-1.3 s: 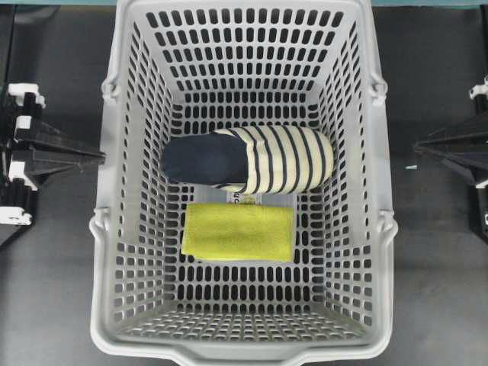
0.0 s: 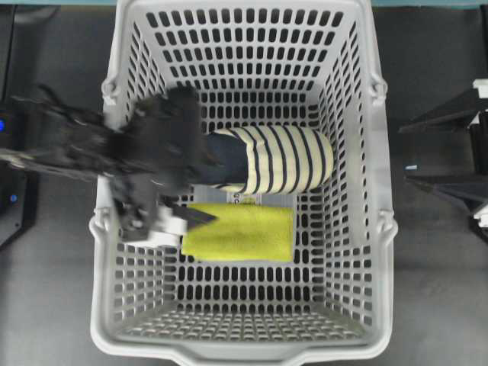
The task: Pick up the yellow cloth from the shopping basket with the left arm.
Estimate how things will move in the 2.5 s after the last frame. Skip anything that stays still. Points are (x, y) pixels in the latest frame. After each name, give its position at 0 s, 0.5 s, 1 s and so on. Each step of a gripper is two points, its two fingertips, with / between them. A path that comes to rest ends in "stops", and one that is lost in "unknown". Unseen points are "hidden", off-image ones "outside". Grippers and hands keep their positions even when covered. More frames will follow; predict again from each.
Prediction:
yellow cloth: (238, 232) (238, 232) (238, 233) (238, 228) (238, 206) (236, 195)
robot's left gripper: (236, 161)/(229, 225) (263, 205)/(255, 261) (254, 212)/(247, 261) (257, 228)/(255, 242) (262, 197)/(259, 216) (262, 188)/(259, 207)
robot's right gripper: (414, 204)/(409, 140) (415, 203)/(410, 140) (416, 203)/(411, 139) (419, 201)/(414, 139) (425, 200)/(419, 137) (425, 200)/(419, 137)

